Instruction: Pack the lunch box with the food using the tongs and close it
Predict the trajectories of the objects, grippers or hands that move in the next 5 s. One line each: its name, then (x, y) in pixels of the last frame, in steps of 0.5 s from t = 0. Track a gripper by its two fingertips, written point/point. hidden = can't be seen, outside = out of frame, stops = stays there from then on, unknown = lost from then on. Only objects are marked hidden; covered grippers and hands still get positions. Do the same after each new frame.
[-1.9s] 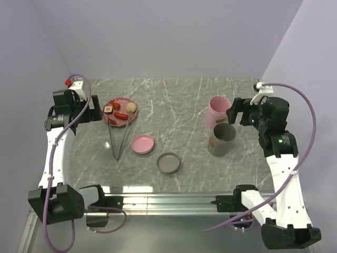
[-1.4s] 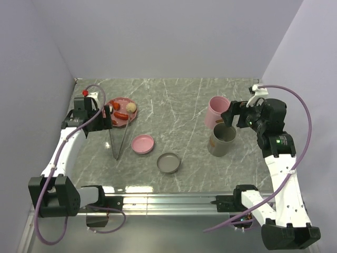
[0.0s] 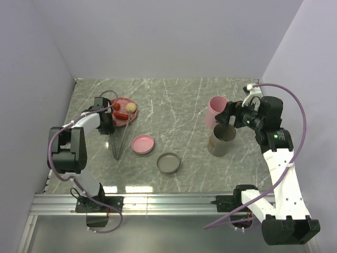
metal tongs: (118, 133) (118, 132) (120, 116) (124, 93) (122, 82) (117, 81) (121, 85) (123, 87) (126, 90) (128, 91) (130, 93)
robot's left gripper: (108, 134)/(112, 133) (110, 132)/(110, 132) (112, 115)/(113, 115) (125, 89)/(125, 89) (124, 78)/(124, 78) (123, 78)/(123, 78) (127, 83)/(127, 83) (130, 84)/(130, 84) (132, 87)/(132, 87) (134, 88)/(133, 88) (135, 90)/(135, 90)
robot's right gripper: (216, 116)/(232, 113) (216, 116)/(232, 112) (214, 112)/(229, 108) (203, 98)/(210, 94) (172, 104)/(171, 99) (146, 117)/(143, 112) (140, 113)/(136, 111) (133, 110)/(131, 110) (132, 106)/(129, 106) stops

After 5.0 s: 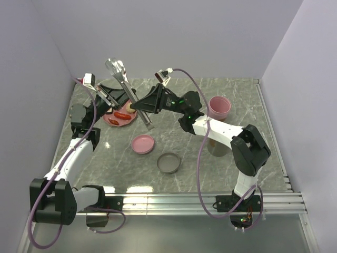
metal tongs: (130, 93) (133, 96) (136, 96) (141, 90) (145, 87) (143, 90) (141, 97) (138, 107) (135, 107) (131, 110) (127, 112)
robot's left gripper: (135, 90)/(135, 90) (138, 94)/(138, 94) (139, 97)/(139, 96) (140, 100)/(141, 98) (138, 105)/(138, 104) (123, 99)/(125, 96) (103, 98)/(109, 96) (121, 110)/(129, 106) (122, 109)/(129, 100) (124, 108)/(128, 99) (126, 106)/(127, 103)
robot's right gripper: (132, 105)/(130, 105) (134, 104)/(132, 105) (135, 103)/(134, 104) (139, 98)/(138, 99) (143, 92)/(142, 93) (140, 95)/(143, 94) (141, 107)/(146, 105) (134, 113)/(138, 110) (132, 113)/(136, 110) (126, 118)/(130, 114) (126, 119)/(132, 112)

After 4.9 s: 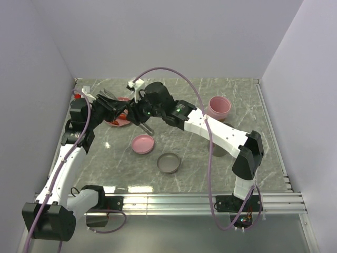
metal tongs: (127, 112) (127, 113) (127, 113) (130, 111) (137, 108) (143, 108) (144, 112) (144, 113) (144, 113) (147, 113) (153, 109)
robot's left gripper: (126, 105)/(127, 102) (126, 107)/(127, 104) (126, 107)/(127, 103) (126, 110)/(128, 101) (107, 108)/(115, 98) (95, 100)/(103, 96) (96, 107)/(101, 105) (99, 113)/(103, 112) (100, 116)/(105, 114) (103, 118)/(107, 117) (107, 118)/(108, 118)
robot's right gripper: (126, 119)/(132, 113) (125, 120)/(133, 112) (127, 122)/(133, 115) (128, 121)/(132, 117) (137, 112)/(142, 109) (143, 118)/(148, 113) (144, 120)/(149, 115) (144, 122)/(150, 117) (141, 120)/(146, 115) (147, 121)/(152, 117) (154, 116)/(159, 112)

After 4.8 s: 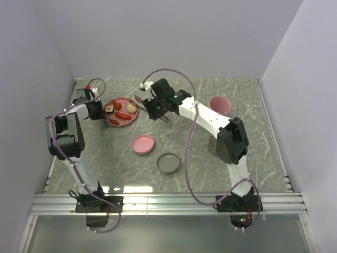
metal tongs: (150, 110) (161, 112) (172, 115) (177, 120) (177, 121) (176, 122) (177, 120) (185, 113) (215, 104) (246, 109) (242, 113)
pink dotted plate: (121, 112) (133, 115) (145, 119) (150, 120) stops
cream bun: (132, 108) (144, 114) (156, 119) (162, 122) (162, 122) (162, 121) (162, 119) (166, 108) (194, 88) (230, 93) (225, 99)
sushi roll piece: (109, 110) (122, 111) (135, 113) (141, 113) stops
red sausage: (123, 116) (134, 120) (145, 123) (150, 125) stops
orange-red drumstick: (116, 105) (130, 107) (144, 110) (150, 112) stops
reddish-brown meat slice: (114, 122) (124, 124) (135, 126) (140, 127) stops
robot's left gripper: (105, 118)/(106, 117) (118, 120)/(119, 120) (133, 119)/(135, 120) (124, 110)/(138, 112) (112, 96)/(127, 99) (116, 102)/(129, 104) (115, 105)/(128, 106) (113, 104)/(127, 105) (110, 101)/(125, 102) stops
robot's right gripper: (150, 117)/(155, 113) (164, 121)/(169, 117) (174, 122)/(179, 117) (181, 128)/(187, 122) (180, 129)/(186, 122) (180, 129)/(185, 122) (180, 128)/(184, 123) (182, 119)/(186, 115) (218, 111)/(222, 108) (243, 116)/(247, 115) (239, 121)/(245, 119)

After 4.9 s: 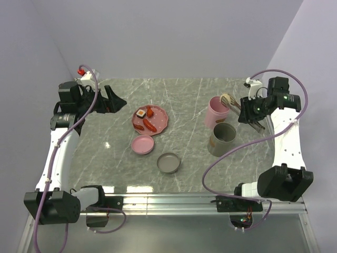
metal tongs: (242, 113) (241, 112) (225, 105) (190, 103) (162, 109) (156, 112) (155, 113) (154, 114) (155, 115) (156, 117) (158, 118)
robot's left gripper: (111, 101)/(126, 101) (112, 102)/(126, 102) (112, 101)/(126, 101) (111, 98)/(124, 97) (110, 99)/(123, 97) (110, 102)/(123, 99) (110, 106)/(123, 104) stops
robot's right gripper: (239, 120)/(245, 119) (237, 120)/(244, 117) (229, 112)/(238, 109) (186, 111)/(193, 106) (161, 117)/(166, 112) (158, 121)/(163, 115) (157, 123)/(162, 116) (156, 123)/(161, 116) (157, 123)/(162, 118) (158, 125)/(162, 121) (161, 127)/(165, 121)

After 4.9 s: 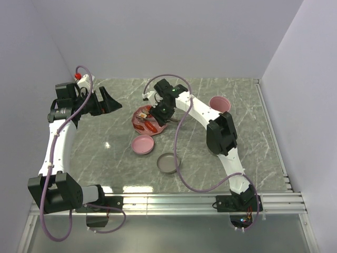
metal tongs: (157, 118) (158, 118) (159, 117) (171, 109) (184, 101) (224, 107) (242, 112) (237, 109) (207, 111) (181, 120) (167, 123)
sushi roll piece: (142, 116) (142, 116) (143, 115) (153, 105) (162, 94) (204, 95) (222, 100) hidden hidden hidden hidden
robot's right gripper: (160, 126)/(164, 121) (161, 126)/(164, 121) (160, 124)/(163, 120) (160, 116)/(163, 112) (184, 109)/(187, 105) (225, 114)/(230, 111) (242, 119)/(247, 117) (239, 118)/(246, 115) (205, 120)/(211, 115) (178, 130)/(182, 125) (168, 131)/(173, 126)

